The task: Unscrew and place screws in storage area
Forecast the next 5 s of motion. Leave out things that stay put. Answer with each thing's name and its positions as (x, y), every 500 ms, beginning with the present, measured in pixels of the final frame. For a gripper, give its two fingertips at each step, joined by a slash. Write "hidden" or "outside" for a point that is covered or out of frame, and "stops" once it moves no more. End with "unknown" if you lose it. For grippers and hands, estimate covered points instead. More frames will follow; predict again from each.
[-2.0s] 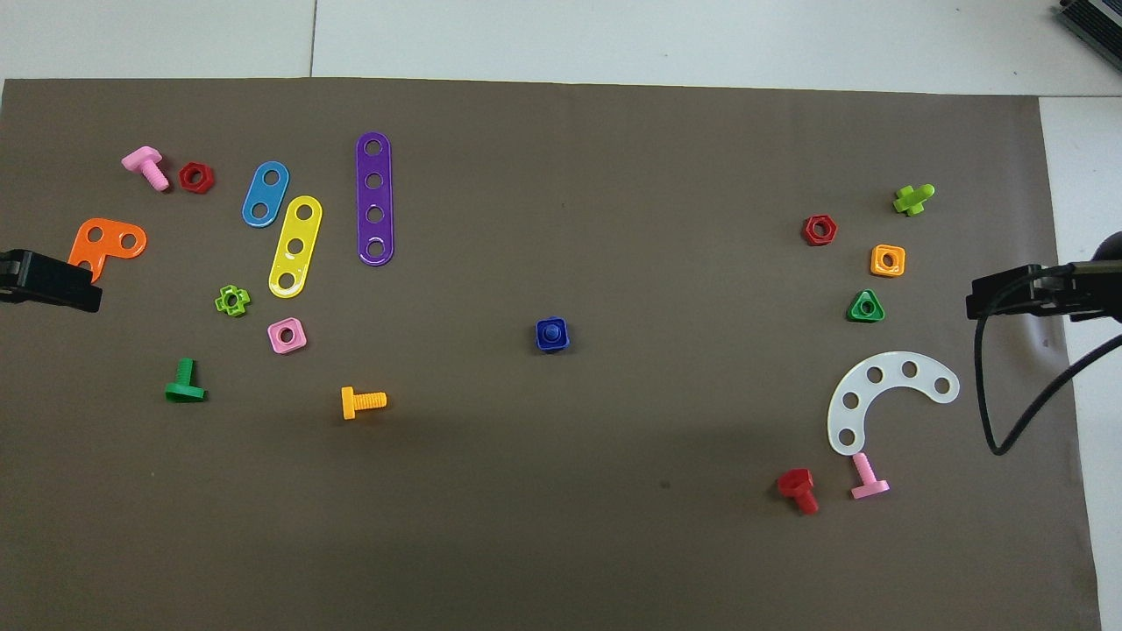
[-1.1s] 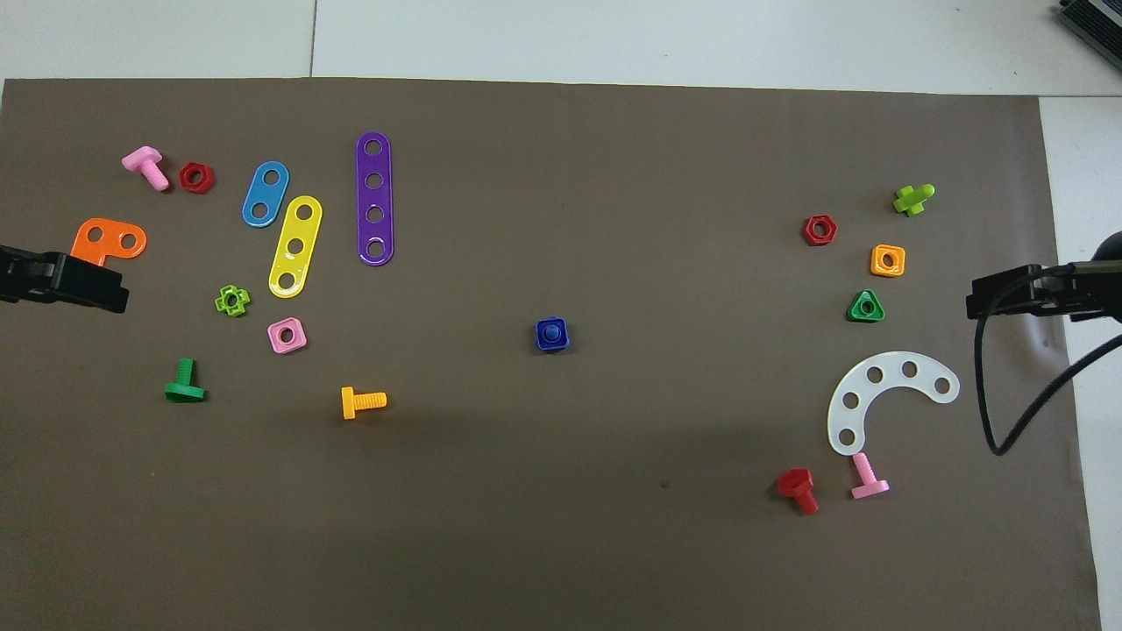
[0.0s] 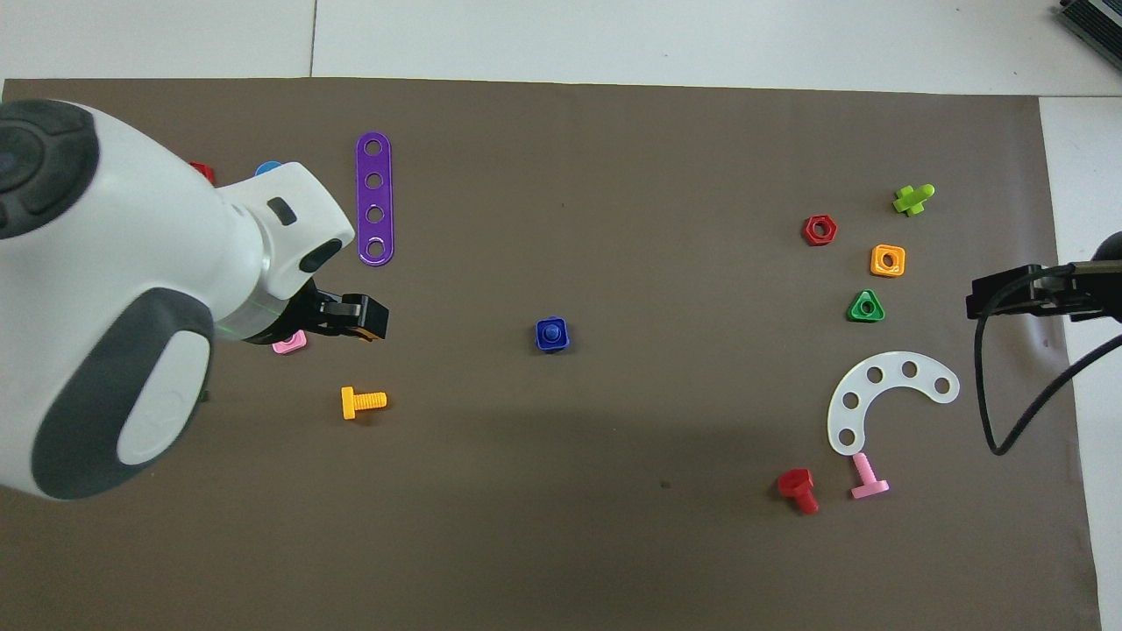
robot's left gripper: (368, 330)/(287, 322) (508, 334)/(438, 334) (555, 337)/(495, 339) (567, 308)/(514, 312) (572, 304)/(522, 309) (571, 311)/(523, 315) (573, 321)/(525, 324) (573, 330)/(528, 333) (571, 331)/(530, 333) stops

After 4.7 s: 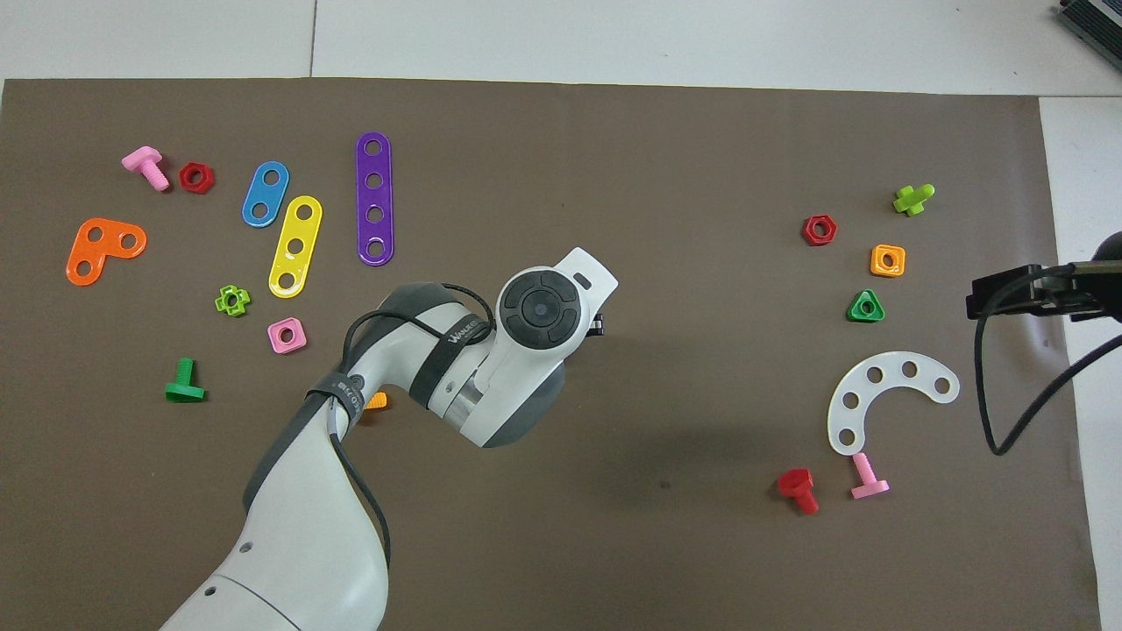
blue square nut: hidden hidden hidden hidden hidden (493, 295) (443, 303) (392, 310) (356, 315) stops
robot's left gripper: (566, 331)/(534, 332) (563, 330)/(533, 332) (561, 330)/(531, 331) (562, 325)/(531, 327) (560, 319)/(528, 321) (503, 287)/(469, 287) (387, 292)/(357, 286) (378, 314)/(331, 303) (265, 270)/(192, 266) (123, 280)/(34, 282) (146, 301)/(53, 297)
robot's right gripper: (1072, 308)/(975, 306) (1072, 308)/(975, 306) (1073, 308)/(975, 306) (1073, 308)/(975, 306) (1072, 308)/(975, 306) (1072, 308)/(975, 307) (991, 299)/(898, 299) (714, 287)/(637, 279) (586, 311)/(519, 309) (563, 324)/(510, 323) (562, 335)/(528, 335)

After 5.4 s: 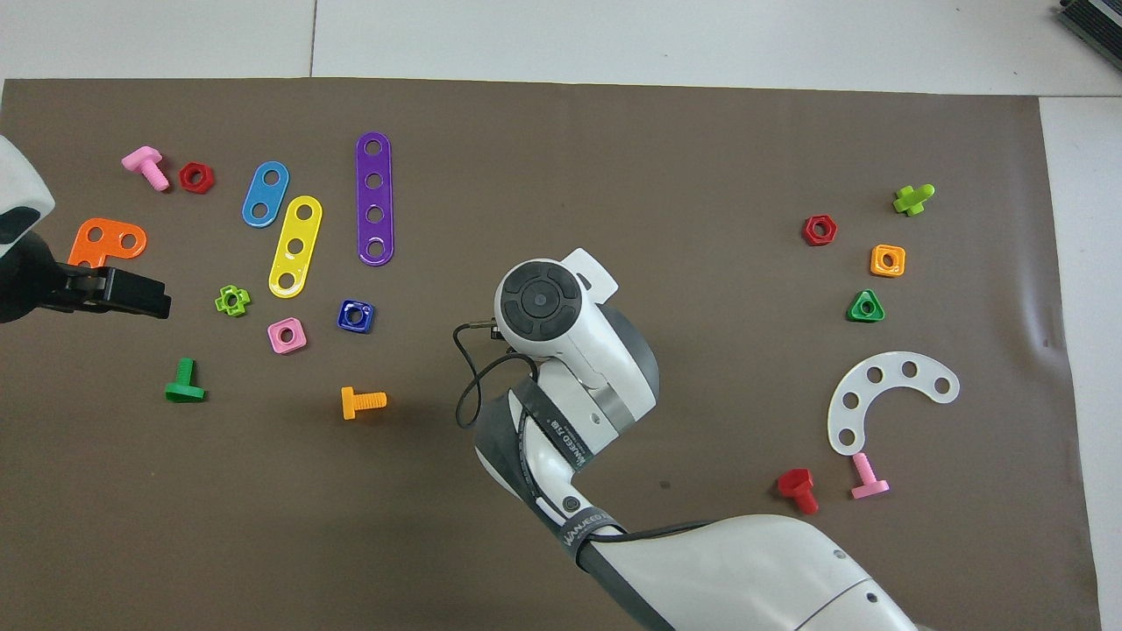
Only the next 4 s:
blue triangular-head screw: hidden hidden hidden (775, 283) (828, 302) (816, 303) (806, 300) stops
robot's left gripper: (164, 307)/(74, 302) (161, 316)/(71, 313) (150, 318)/(58, 314) (139, 312)/(45, 308) (78, 303)/outside (85, 288)/outside (95, 293)/outside (86, 273)/outside (86, 275)/outside
robot's right gripper: (558, 335)/(534, 335) (552, 327)/(539, 327) (644, 268)/(630, 266) (801, 277)/(787, 276) (845, 303)/(832, 302) (822, 298)/(809, 298) (853, 279)/(800, 277) (973, 265)/(895, 258) outside/(1022, 293)

